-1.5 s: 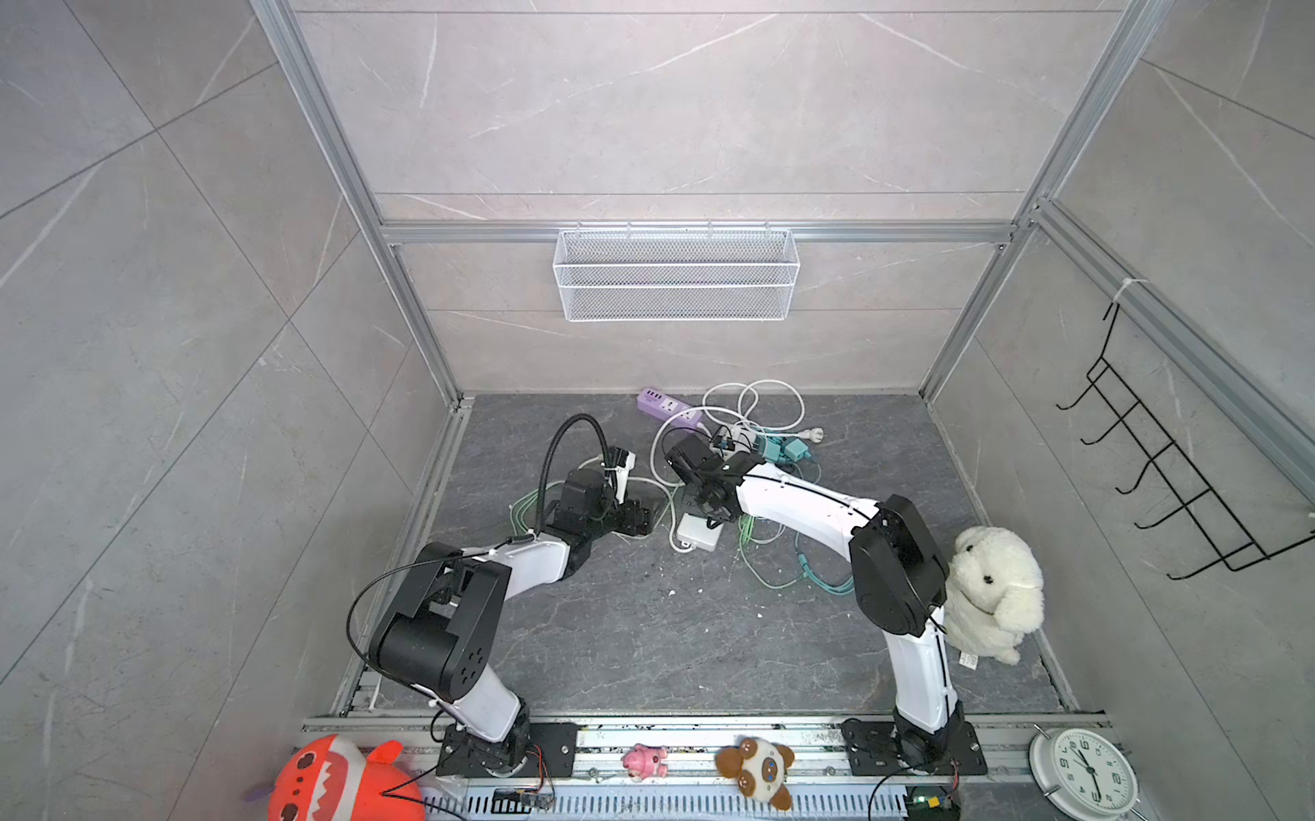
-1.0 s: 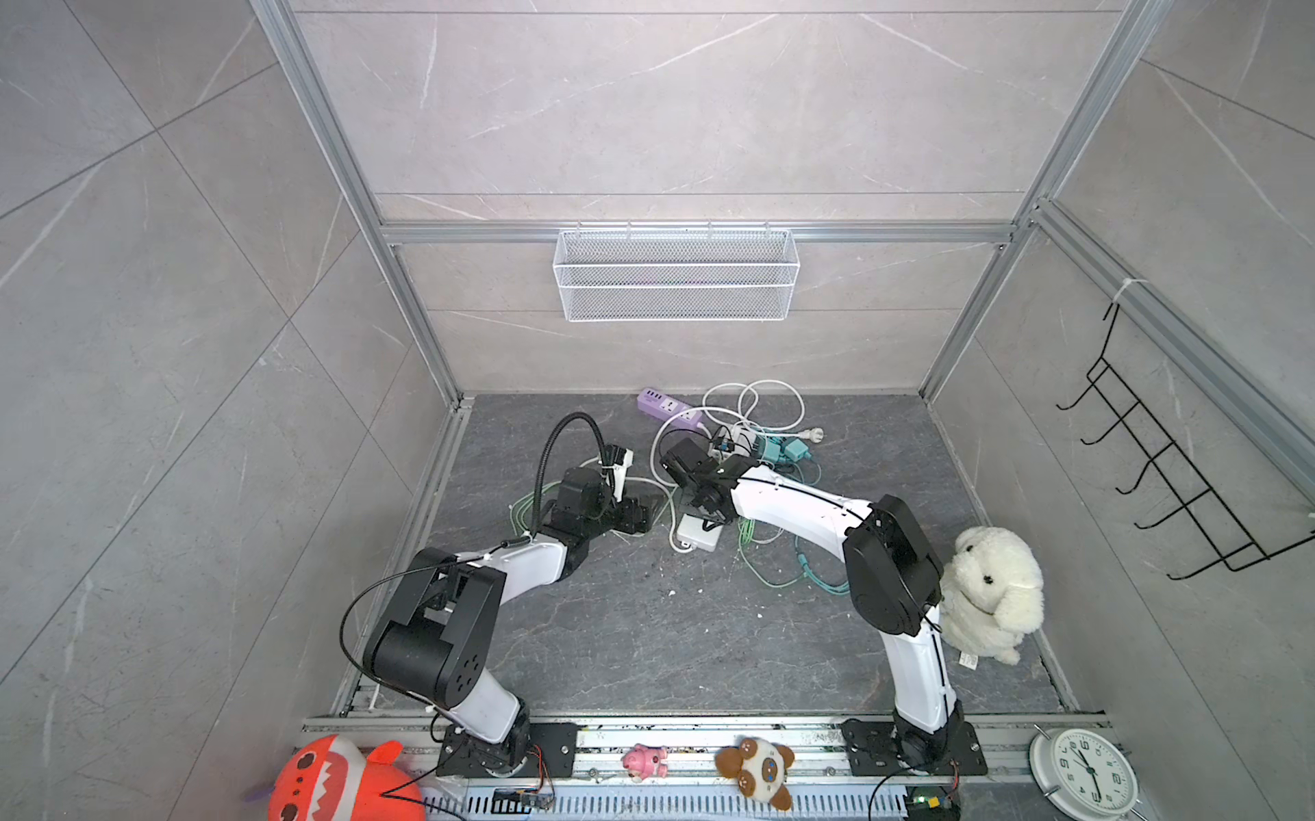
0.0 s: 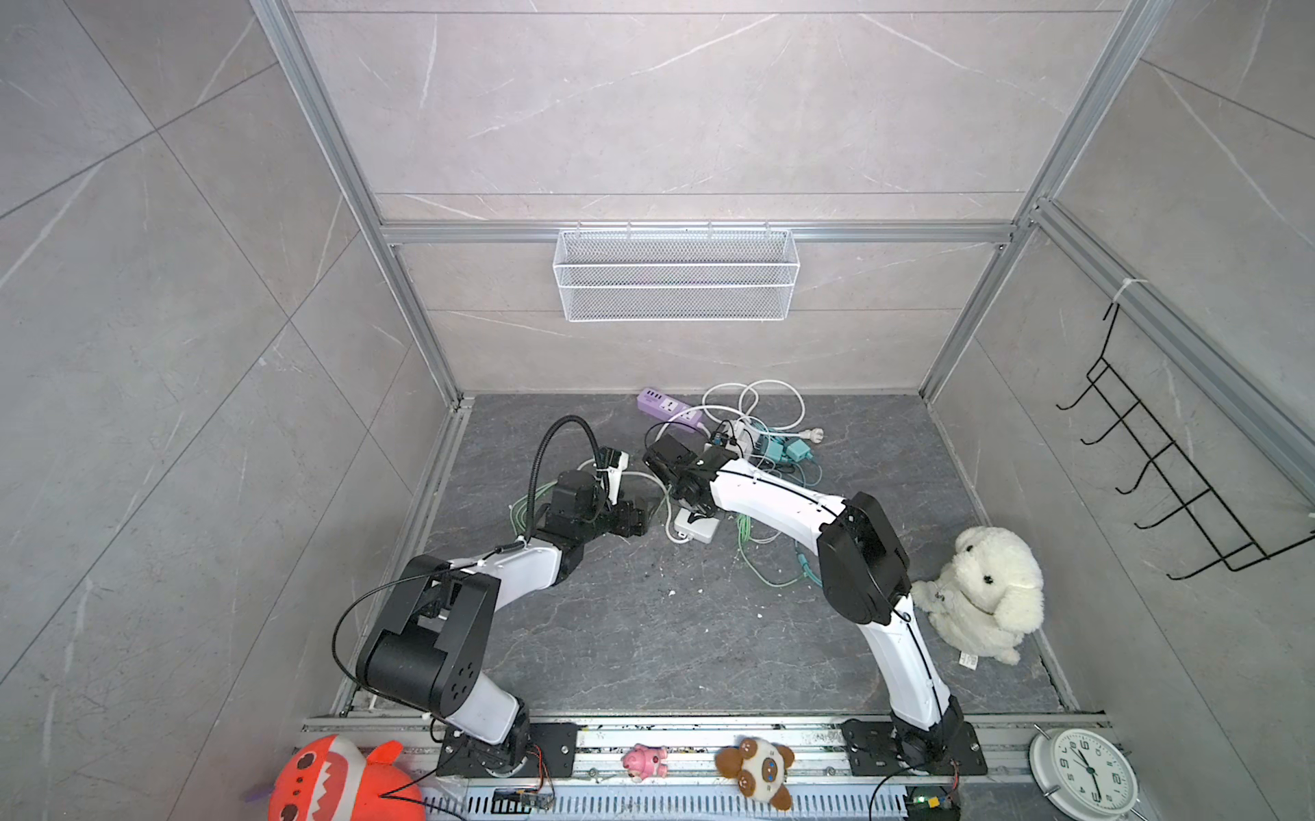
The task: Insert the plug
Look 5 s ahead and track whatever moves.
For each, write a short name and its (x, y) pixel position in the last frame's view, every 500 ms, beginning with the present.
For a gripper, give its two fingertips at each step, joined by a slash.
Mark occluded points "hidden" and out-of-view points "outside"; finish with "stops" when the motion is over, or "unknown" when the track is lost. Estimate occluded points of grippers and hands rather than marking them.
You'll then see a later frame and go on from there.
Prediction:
robot's left gripper: (624, 493)/(658, 501) (632, 506)/(663, 511) (642, 510)/(670, 511) (668, 512)/(694, 514) (708, 527)/(733, 533) (690, 540)/(717, 545) (670, 525)/(697, 530) stops
robot's right gripper: (701, 493)/(713, 497) (700, 493)/(711, 496) (701, 494)/(712, 498) (709, 495)/(720, 500) (733, 495)/(744, 499) stops

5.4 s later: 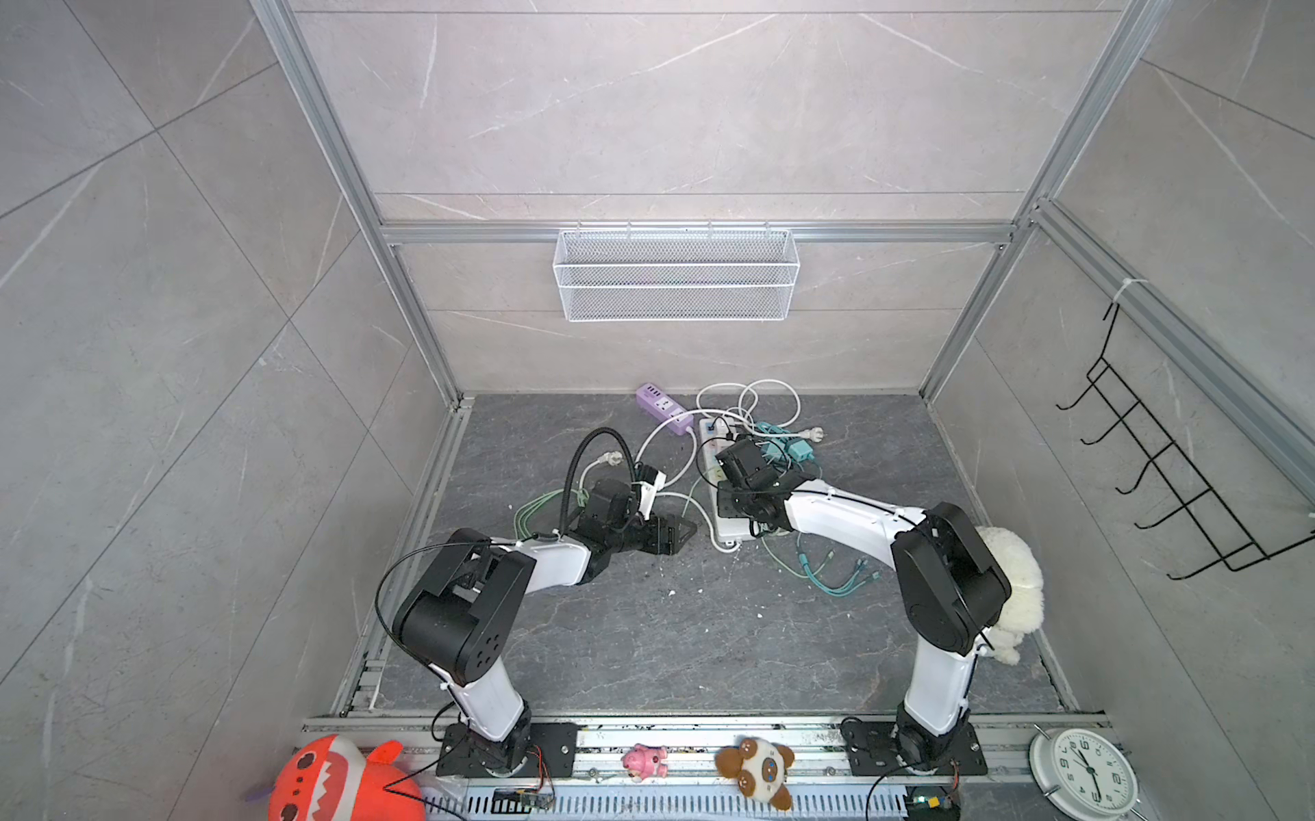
robot's left gripper: (668, 524)/(695, 529) (668, 524)/(695, 530) (668, 524)/(695, 530) (665, 523)/(693, 528) (661, 523)/(688, 528) (659, 522)/(686, 527) (651, 521)/(678, 524) (634, 512)/(661, 515) stops

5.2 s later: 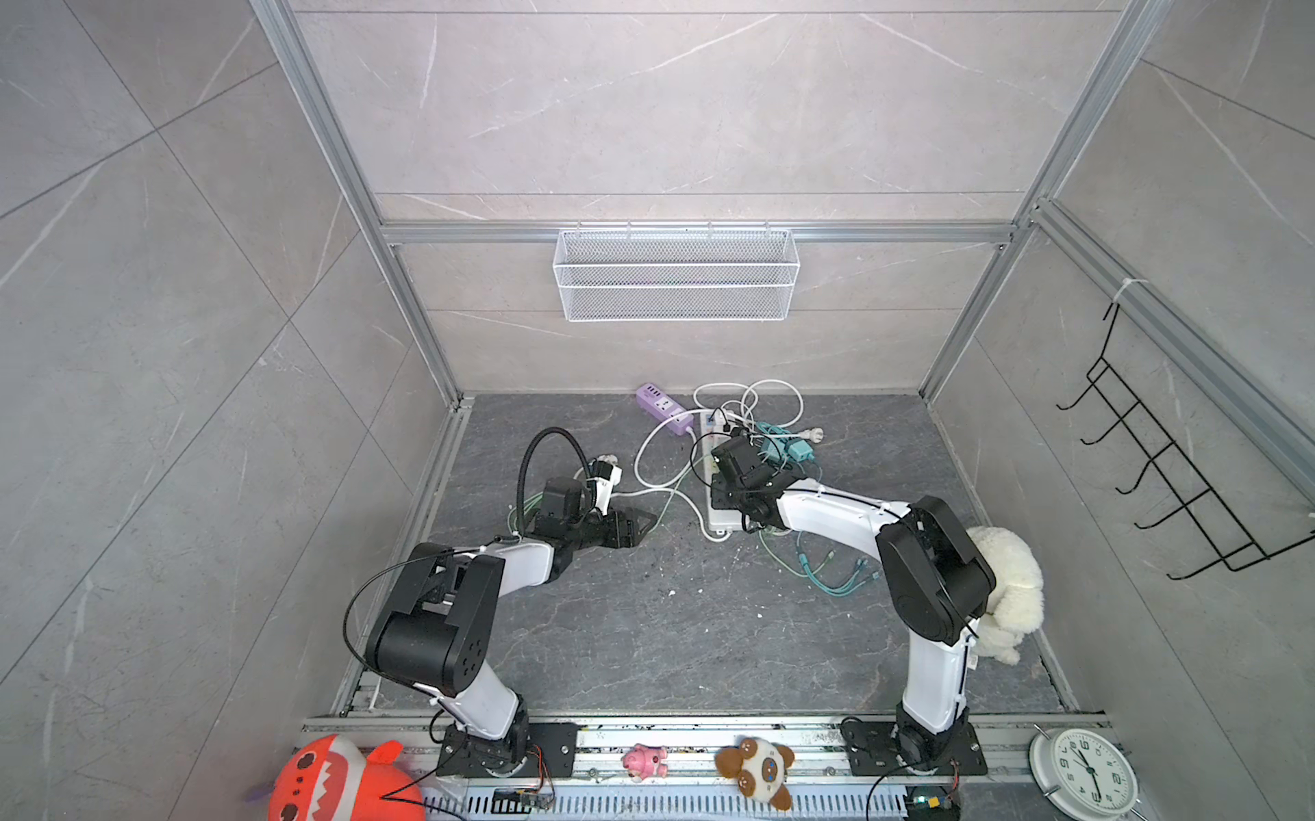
robot's left gripper: (629, 517)/(655, 520) (628, 518)/(654, 520) (626, 517)/(652, 519) (621, 515)/(647, 517) (612, 517)/(639, 519) (605, 517)/(632, 519) stops

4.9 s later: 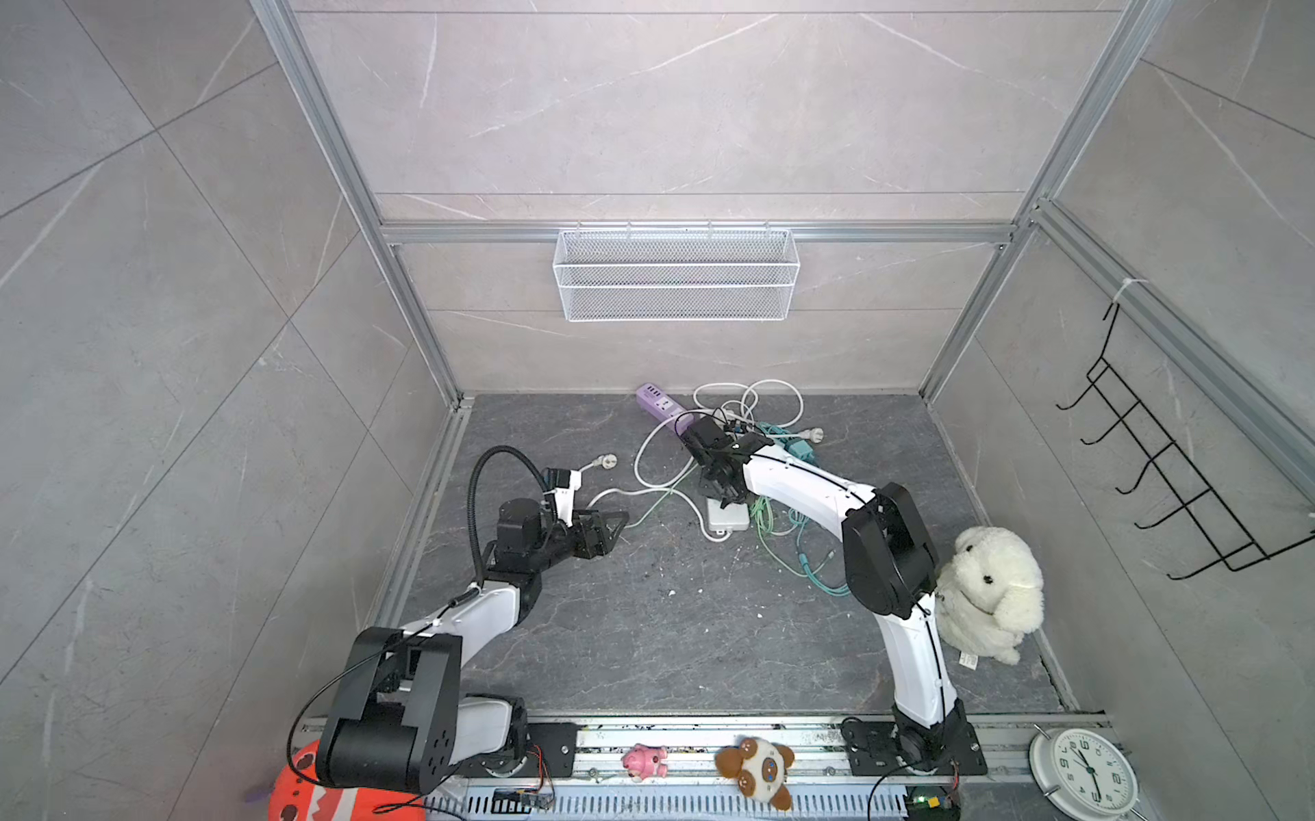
robot's left gripper: (599, 514)/(626, 517) (593, 516)/(622, 518) (592, 518)/(621, 520) (592, 518)/(621, 520) (592, 520)/(622, 522) (594, 523)/(623, 524) (594, 523)/(623, 524) (594, 523)/(623, 524) (594, 523)/(623, 524) (594, 523)/(623, 525) (564, 517)/(605, 514)

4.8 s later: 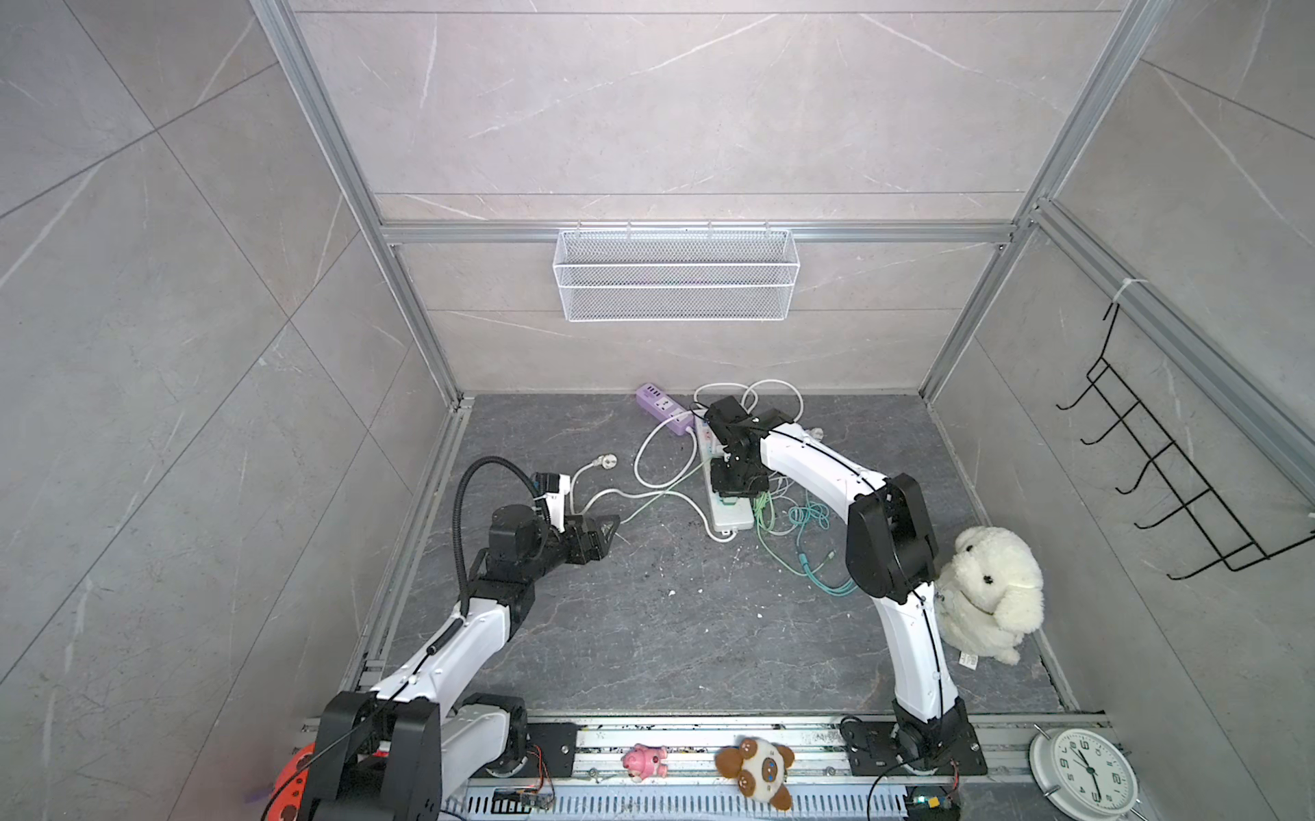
purple power strip: (664, 408) (640, 408) (612, 412) (598, 415) (598, 415) (598, 417) (599, 419) (673, 373) (728, 409) (752, 466) (733, 520)
white power strip: (723, 472) (680, 480) (639, 494) (621, 503) stops
green cable: (551, 525) (572, 551) (557, 559) (536, 556) stops
robot's left gripper: (583, 519)/(617, 519) (547, 503)/(592, 498) (507, 454)/(555, 441) (539, 419)/(579, 403) (584, 412)/(622, 404) (584, 424)/(611, 418) (598, 421)/(618, 418) (662, 373)/(683, 376) (736, 397)/(756, 407) (746, 486)/(766, 499) (718, 527)/(740, 536)
robot's right gripper: (723, 495)/(735, 495) (678, 501)/(690, 501) (618, 527)/(630, 526) (614, 537)/(636, 535) (612, 525)/(640, 522) (674, 513)/(697, 513) (736, 507)/(760, 509) (796, 535)/(823, 540) (836, 536)/(866, 543) (833, 482)/(859, 489) (789, 447)/(811, 455)

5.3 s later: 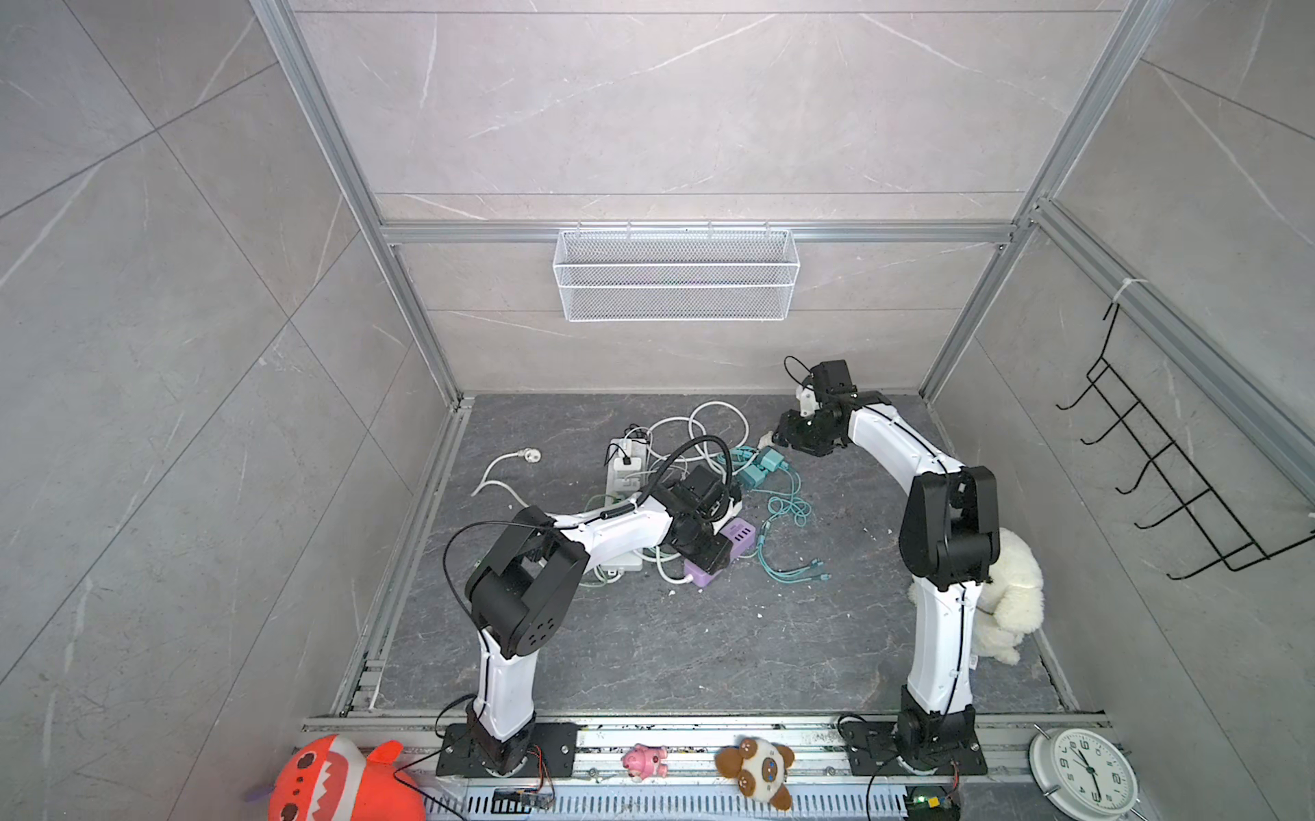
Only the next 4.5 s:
purple power strip: (719, 552) (724, 576) (734, 581) stops
robot's left gripper: (707, 552)/(727, 565) (711, 571)/(727, 589) (716, 587)/(731, 604) (722, 567)/(745, 593) (685, 480)/(714, 495) (729, 472)/(752, 474) (739, 474)/(760, 473) (755, 474)/(764, 472) (756, 477)/(763, 475) (752, 462)/(758, 457)
robot's right gripper: (773, 439)/(794, 445) (767, 456)/(789, 460) (762, 454)/(783, 456) (762, 469)/(783, 471) (765, 473)/(781, 474) (765, 483)/(780, 478) (756, 493)/(771, 485) (756, 493)/(770, 485) (787, 480)/(809, 475) (778, 509)/(786, 520)

